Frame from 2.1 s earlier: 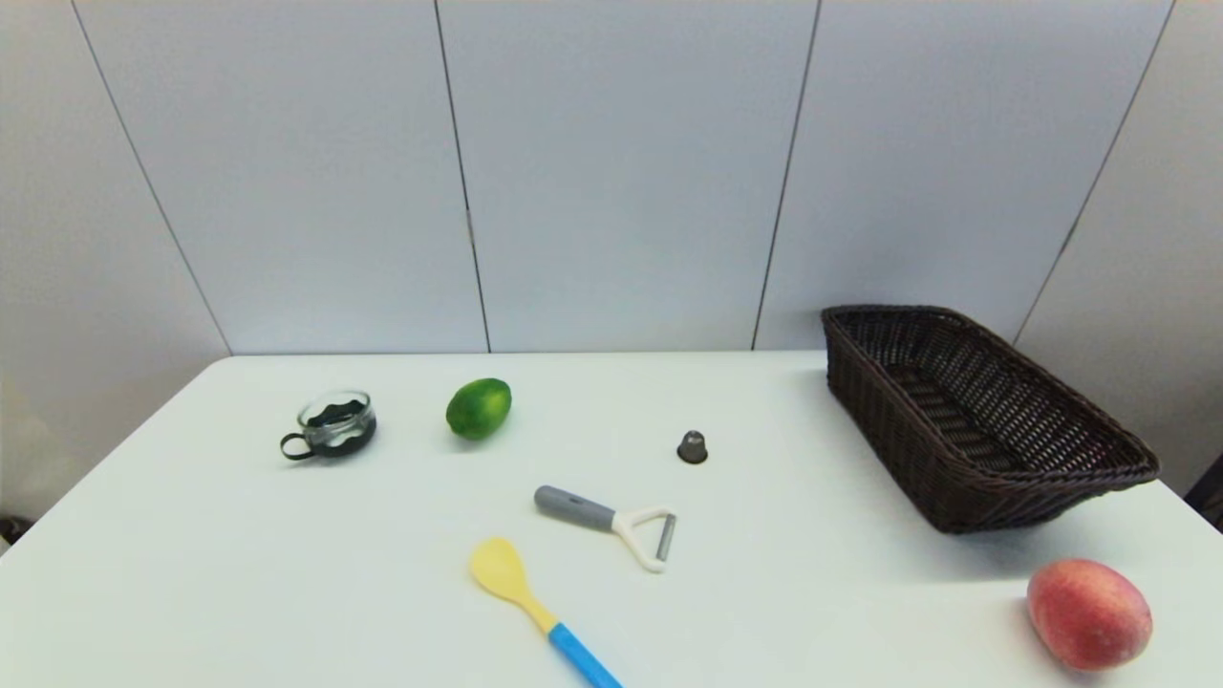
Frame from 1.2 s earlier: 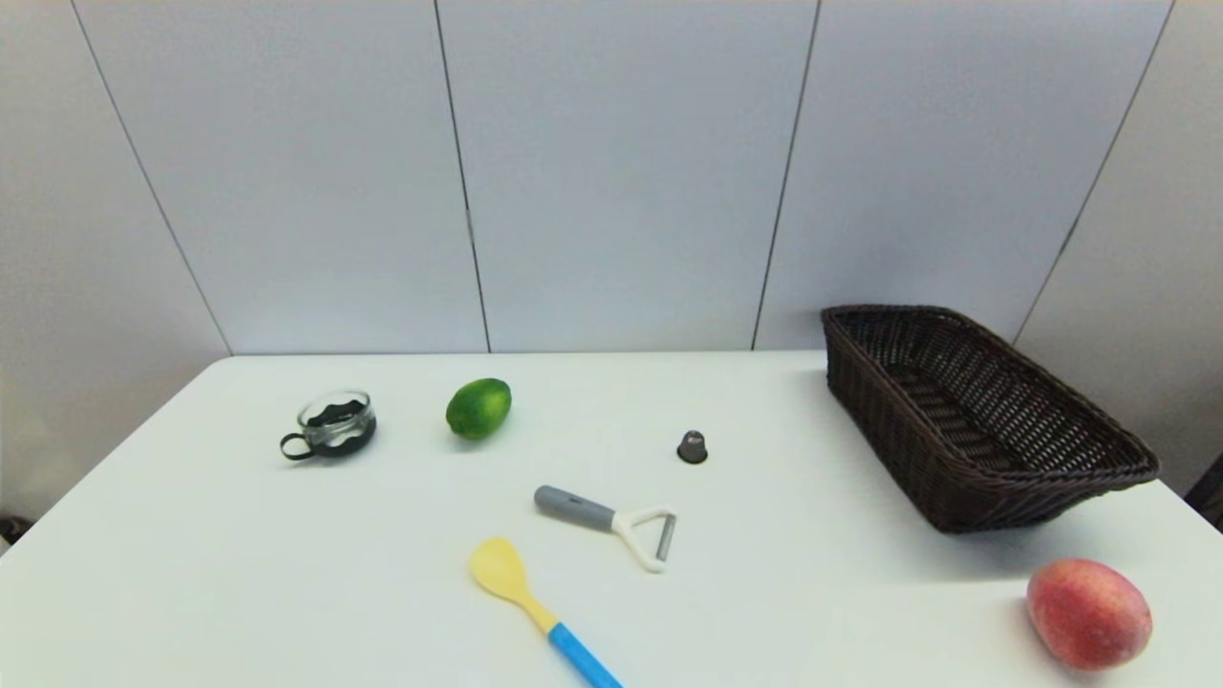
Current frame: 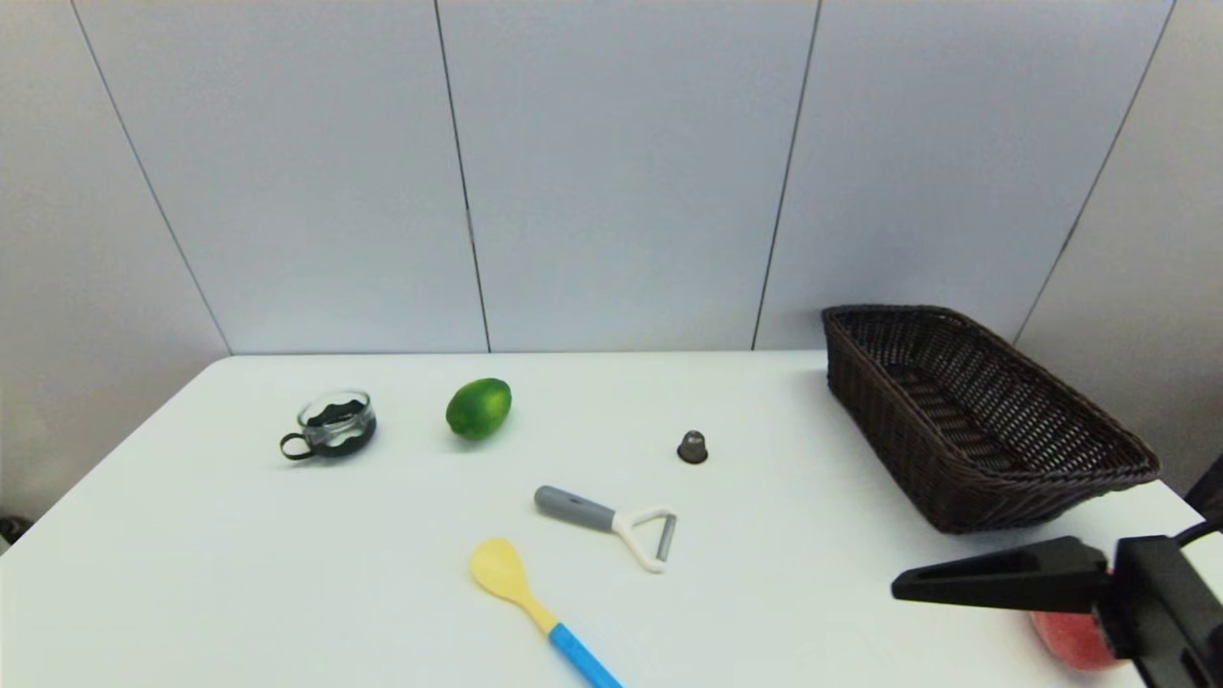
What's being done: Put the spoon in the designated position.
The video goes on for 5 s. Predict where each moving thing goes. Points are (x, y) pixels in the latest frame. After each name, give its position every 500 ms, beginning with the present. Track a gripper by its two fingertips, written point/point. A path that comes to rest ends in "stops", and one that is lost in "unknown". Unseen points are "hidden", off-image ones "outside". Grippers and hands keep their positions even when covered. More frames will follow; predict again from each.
robot's right gripper: outside/(879, 593) outside/(696, 584) (591, 681)/(662, 557) (513, 686)/(610, 565) (517, 681)/(620, 578) (525, 677)/(624, 583) outside/(595, 619) outside/(592, 613) (484, 661)/(588, 579) (506, 663)/(602, 586) (509, 674)/(604, 596)

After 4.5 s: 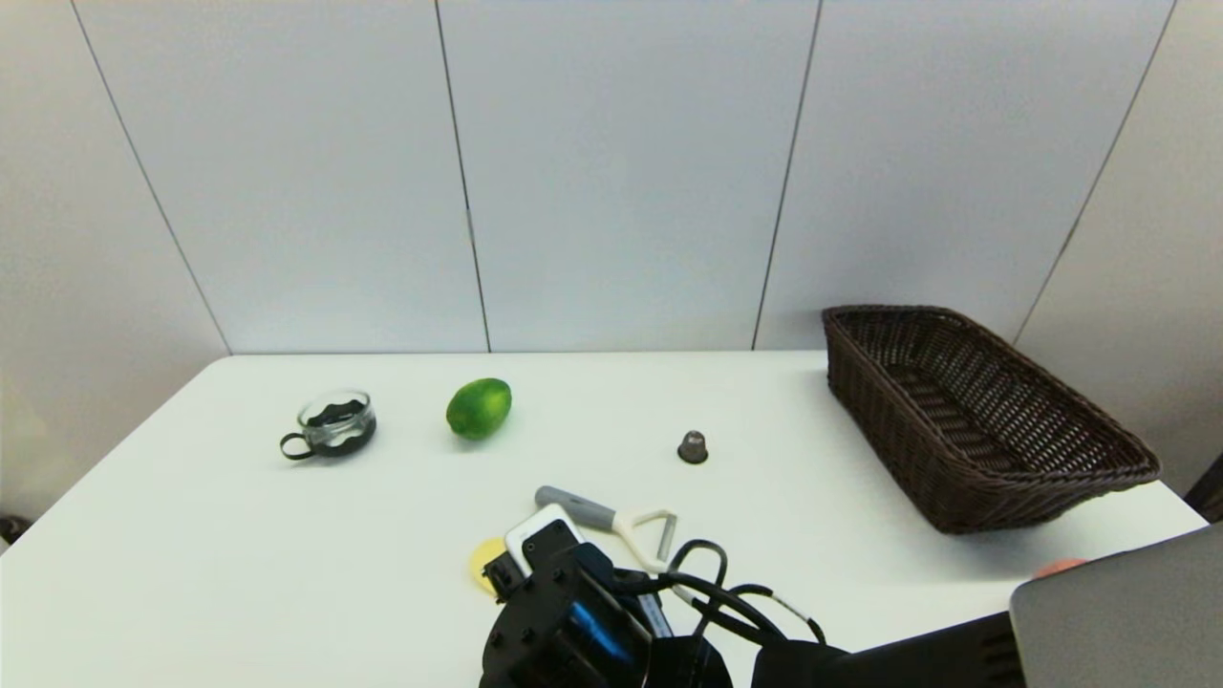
yellow spoon with blue handle: (547, 619) (547, 619) (547, 619) (547, 619) (547, 619) (551, 617) (555, 594) (622, 472) (692, 399) (748, 362) (775, 346)
robot's right gripper: (506, 663)/(602, 587) (510, 676)/(605, 597) (522, 686)/(611, 600) (505, 686)/(601, 605) (525, 673)/(591, 616) (557, 636)/(564, 630) (544, 610)/(551, 605) (597, 475)/(605, 471) (710, 378)/(718, 376) (762, 352)/(769, 352) (773, 366)/(779, 366)

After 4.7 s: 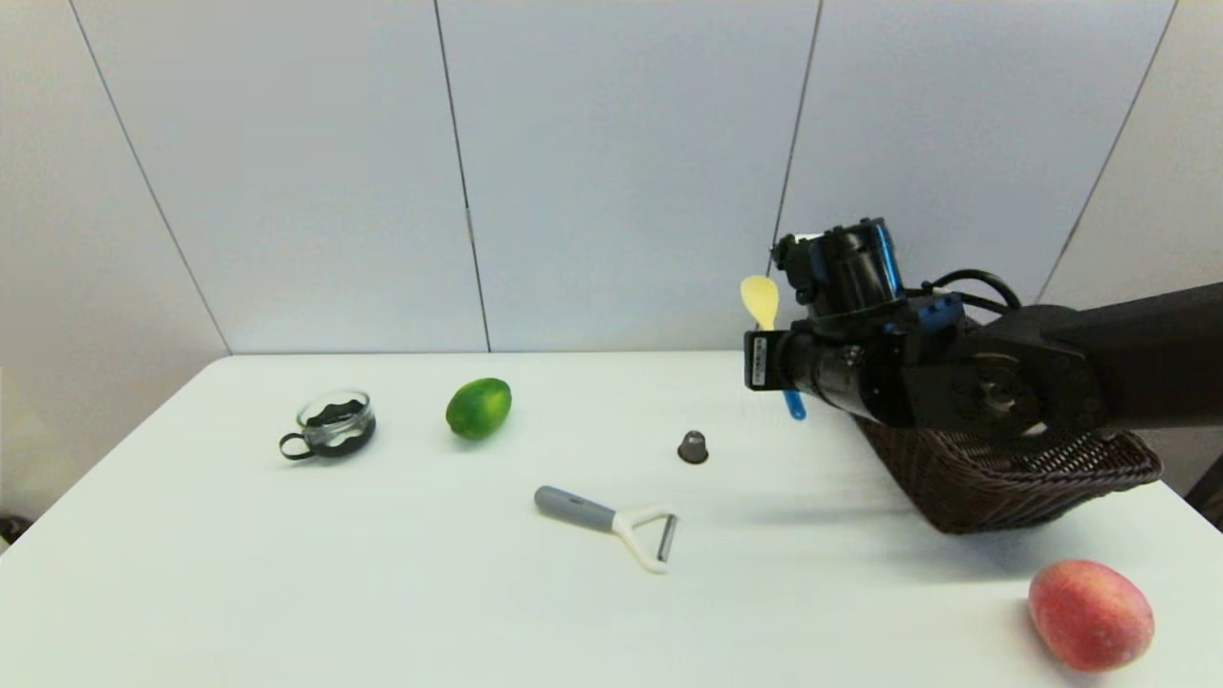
yellow spoon with blue handle: (774, 344) (777, 347) (780, 350) (789, 346) (809, 346) (810, 348) (809, 379) (809, 410) (815, 420) stops
robot's right gripper: (768, 354)/(774, 353) (774, 375)/(780, 374) (771, 376)/(778, 375) (785, 351)/(792, 350) (809, 359)/(815, 357) (807, 345)/(812, 342) (810, 368)/(815, 365) (798, 380)/(830, 362) (780, 358)/(846, 326) (846, 346)/(952, 332) (1118, 392)/outside

